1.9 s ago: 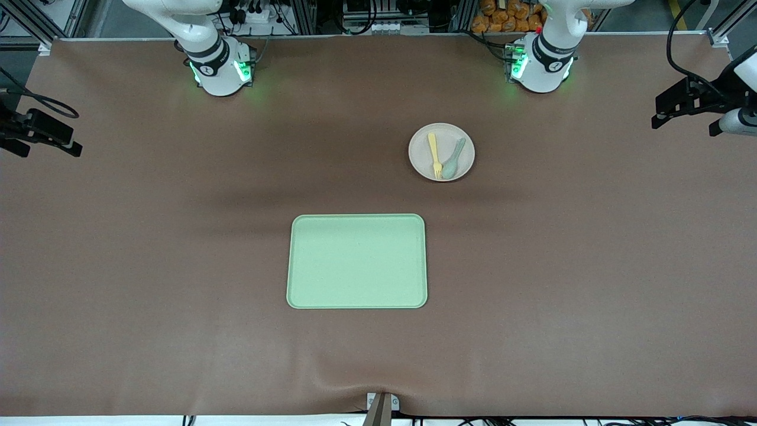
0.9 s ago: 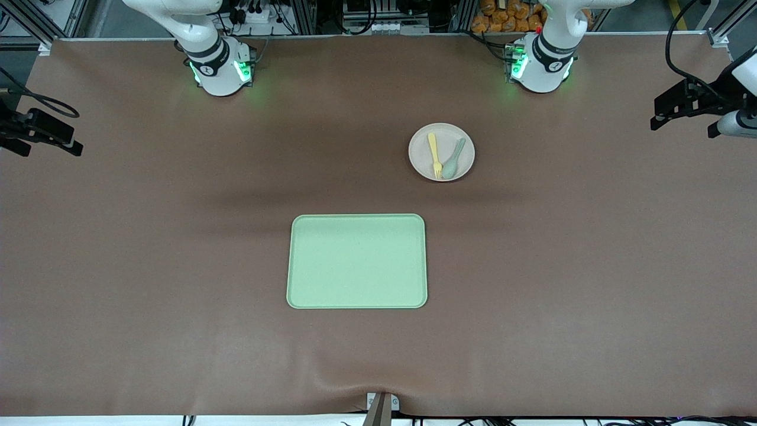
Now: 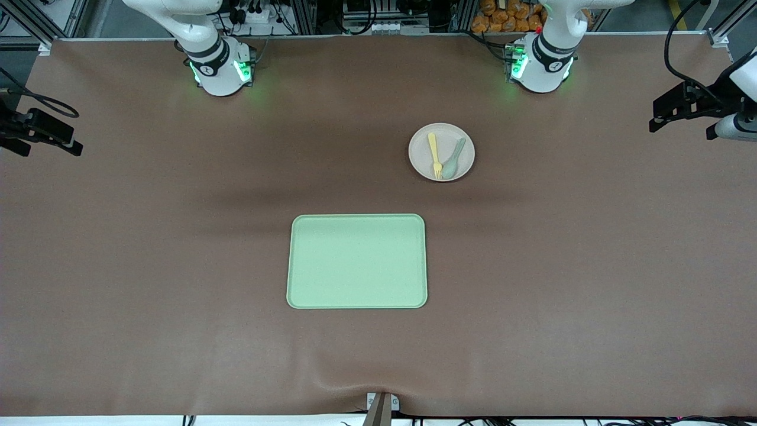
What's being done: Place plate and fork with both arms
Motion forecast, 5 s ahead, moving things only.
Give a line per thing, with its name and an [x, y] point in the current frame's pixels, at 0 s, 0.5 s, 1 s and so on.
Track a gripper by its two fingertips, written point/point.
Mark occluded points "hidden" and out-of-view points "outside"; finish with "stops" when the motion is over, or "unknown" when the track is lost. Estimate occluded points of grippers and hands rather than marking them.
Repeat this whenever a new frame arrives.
robot's left gripper: [653, 128]/[706, 134] [653, 128]/[706, 134] [653, 128]/[706, 135] [652, 128]/[705, 135] [651, 129]/[704, 135] [651, 130]/[703, 136] [650, 130]/[702, 136] [606, 141]/[652, 150] [530, 160]/[568, 171] [501, 163]/[536, 173] [492, 168]/[525, 177]

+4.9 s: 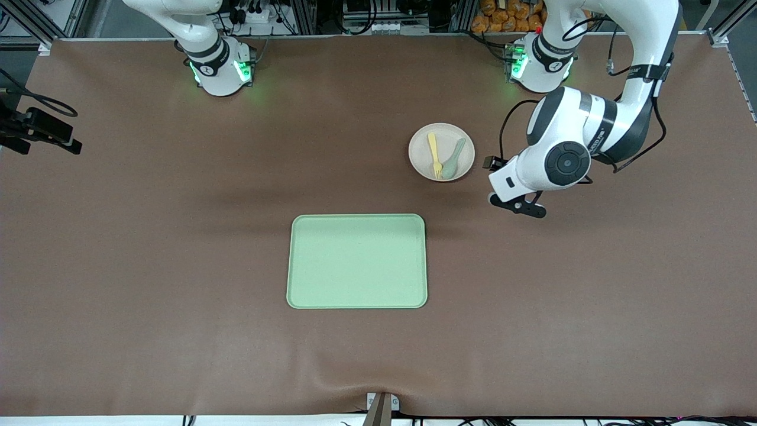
round beige plate: [441, 153] [441, 153] [441, 153] [441, 153] [441, 153] [442, 153] [443, 154] [442, 164] [443, 188] [431, 214] [412, 232]
yellow fork: [434, 155] [434, 155] [434, 155] [434, 155] [434, 155] [435, 156] [436, 156] [437, 166] [438, 192] [425, 218] [407, 236]
grey-green spoon: [453, 159] [453, 159] [453, 159] [453, 159] [453, 159] [454, 159] [455, 159] [456, 169] [458, 192] [447, 217] [429, 235]
robot's left gripper: [492, 168]/[525, 177] [481, 173]/[513, 181] [470, 165]/[500, 172] [462, 161]/[491, 167] [463, 159]/[492, 165] [468, 159]/[485, 162] [471, 158]/[474, 159] [471, 167]/[472, 168] [479, 188]/[481, 188] [465, 217]/[467, 217] [447, 238]/[449, 239]

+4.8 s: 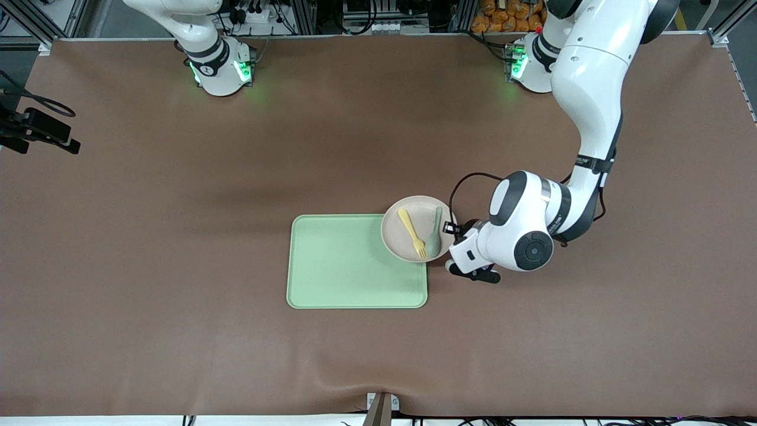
round beige plate: [419, 228] [403, 237] [388, 246] [374, 254] [366, 258] stops
yellow fork: [413, 233] [398, 241] [384, 249] [370, 256] [360, 259] stops
grey-green spoon: [435, 232] [420, 240] [405, 248] [390, 255] [383, 260] stops
robot's left gripper: [453, 229]/[455, 230] [436, 246]/[438, 246] [421, 253]/[423, 254] [407, 249]/[409, 250] [396, 254]/[400, 255] [385, 261]/[410, 263] [459, 281]/[495, 278] [595, 252]/[636, 242] [655, 179]/[701, 173] [652, 142]/[703, 148] [642, 141]/[694, 147]
robot's right gripper: [30, 152]/[77, 152] [29, 152]/[77, 152] [28, 152]/[75, 152] [27, 152]/[74, 152] [27, 152]/[74, 152] [31, 153]/[78, 153] [54, 173]/[97, 173] [91, 206]/[132, 204] [169, 253]/[207, 245] [241, 282]/[279, 271] [303, 280]/[335, 270]

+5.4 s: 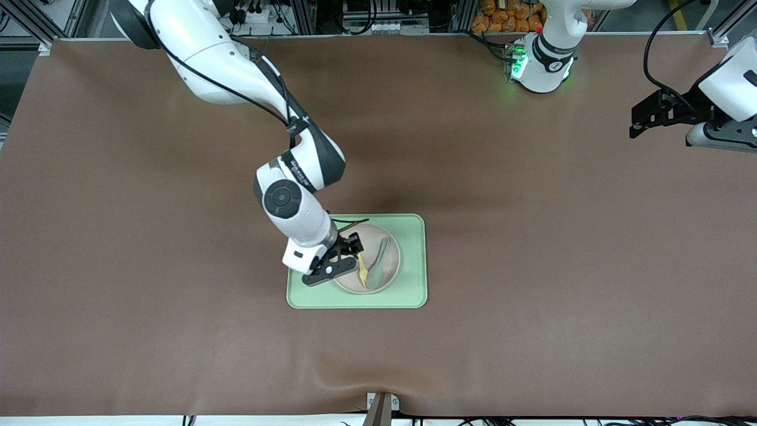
yellow fork: [358, 260] [358, 260] [358, 260] [359, 260] [360, 260] [361, 261] [357, 263] [324, 267] [310, 268] stops
robot's right gripper: [331, 268]/[356, 258] [341, 263]/[364, 253] [344, 260]/[363, 251] [347, 257]/[365, 249] [352, 256]/[363, 251] [354, 256]/[361, 254] [350, 254]/[357, 252] [316, 261]/[323, 259] [303, 258]/[310, 257] [297, 261]/[318, 259] [242, 277]/[279, 278]

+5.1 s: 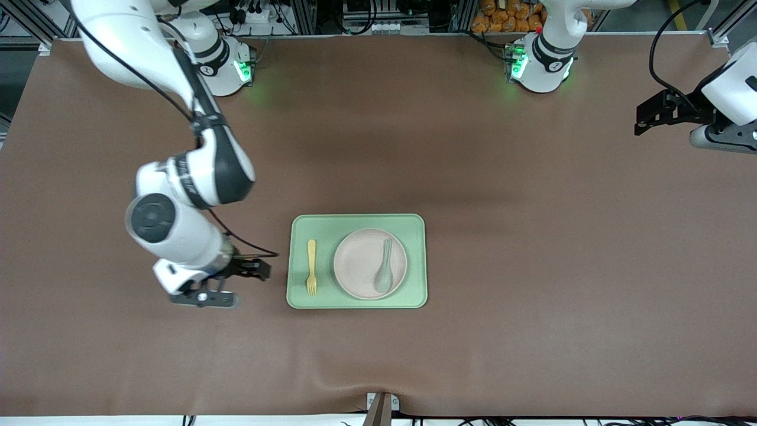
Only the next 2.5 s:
robot's right gripper: [229, 277]/[265, 279] [149, 261]/[189, 268] [74, 221]/[116, 229] [31, 173]/[78, 181] [34, 154]/[81, 161] [24, 166]/[72, 172]

